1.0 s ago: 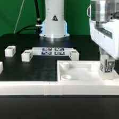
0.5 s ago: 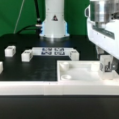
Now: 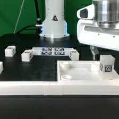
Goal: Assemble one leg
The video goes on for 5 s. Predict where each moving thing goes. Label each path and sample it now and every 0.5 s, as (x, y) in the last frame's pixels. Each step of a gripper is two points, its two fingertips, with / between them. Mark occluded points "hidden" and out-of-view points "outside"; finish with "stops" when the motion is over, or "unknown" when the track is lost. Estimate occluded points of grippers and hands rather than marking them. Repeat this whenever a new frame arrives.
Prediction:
gripper: (99, 60)/outside (97, 63)/outside (98, 65)/(117, 65) (101, 65)/(112, 65) (100, 64)/(111, 66) (102, 63)/(108, 66) (105, 63)/(107, 67) (103, 61)/(109, 69) (100, 62)/(118, 68) (98, 63)/outside (95, 64)/(118, 65)

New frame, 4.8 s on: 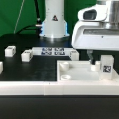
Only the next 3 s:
white table leg with tags: (107, 68) (107, 68) (105, 68) (95, 67) (86, 65) (83, 64) (87, 65)
white square tabletop: (87, 74) (87, 74) (86, 74) (78, 71) (72, 68) (71, 67) (72, 70)
gripper: (95, 64)/outside (100, 65)/(113, 65) (100, 64)/(111, 65) (92, 62)/(101, 65) (83, 60)/(90, 64) (79, 58)/(87, 65) (78, 56)/(89, 66)

